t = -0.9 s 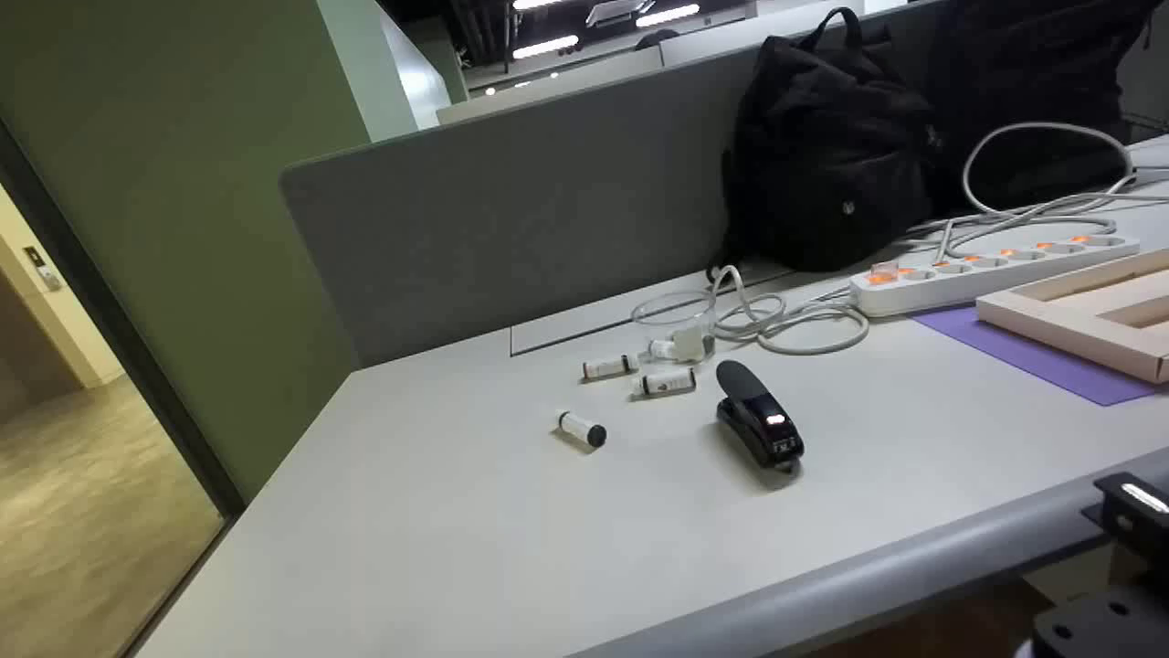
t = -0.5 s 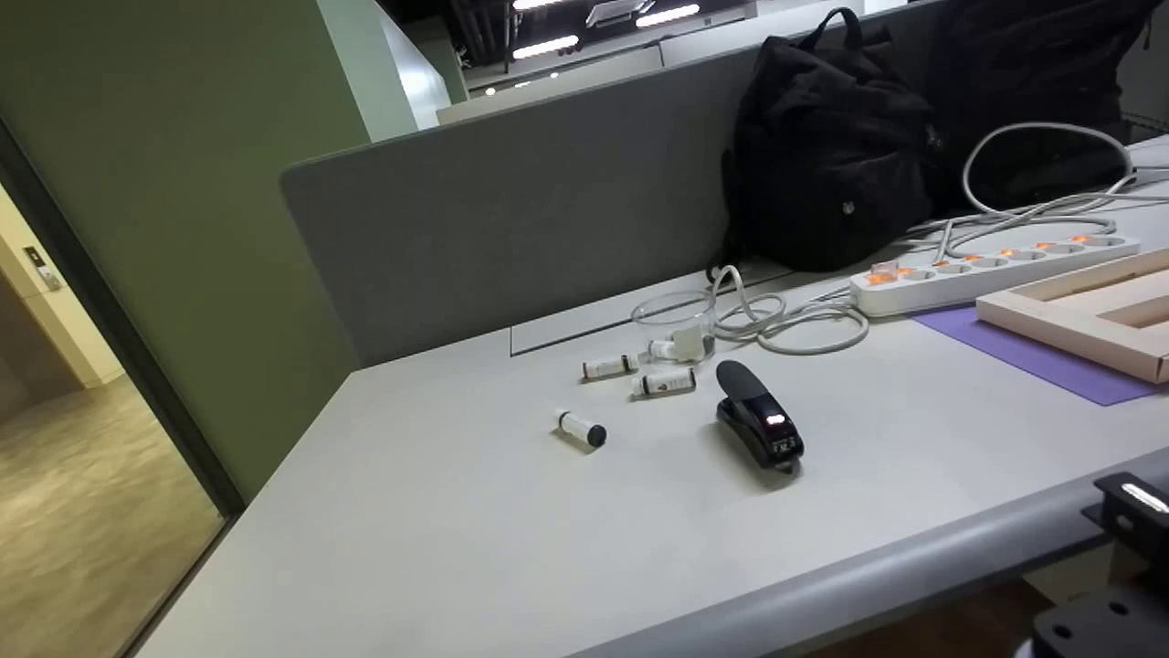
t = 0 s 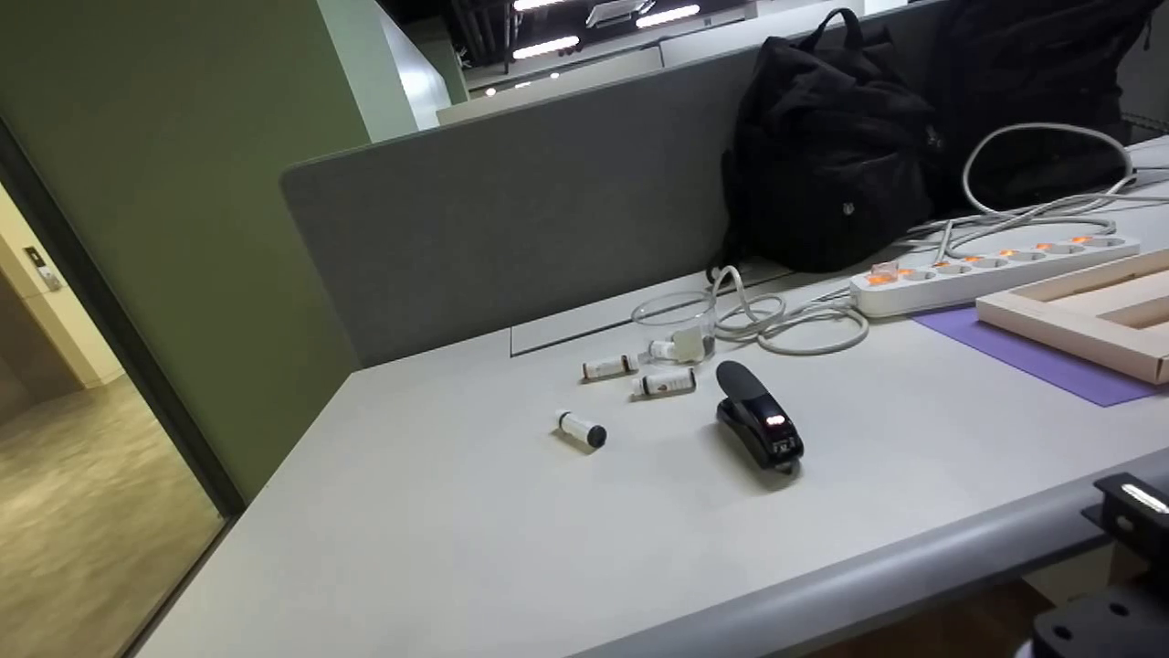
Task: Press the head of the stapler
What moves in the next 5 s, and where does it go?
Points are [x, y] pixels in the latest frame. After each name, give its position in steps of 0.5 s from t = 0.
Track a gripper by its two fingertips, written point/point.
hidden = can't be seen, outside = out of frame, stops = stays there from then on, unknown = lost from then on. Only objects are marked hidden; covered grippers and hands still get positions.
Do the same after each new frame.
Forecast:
black robot gripper: outside outside [783, 47]/[848, 26] [752, 94]/[813, 77] [708, 184]/[754, 172] [702, 238]/[736, 229] [711, 277]/[735, 272] [719, 317]/[733, 315] [722, 347]/[735, 344] [725, 376]/[737, 373] [728, 395]/[739, 391]

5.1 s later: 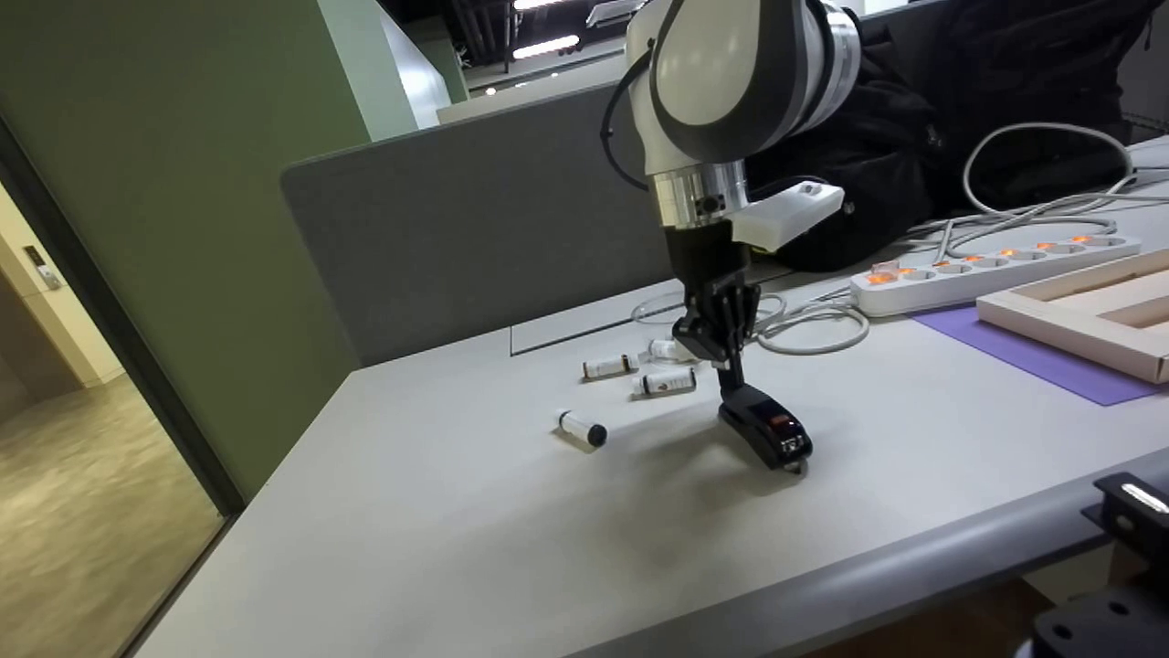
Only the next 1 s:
black robot gripper: [729, 397]/[740, 393] [725, 391]/[736, 388] [701, 311]/[714, 309]

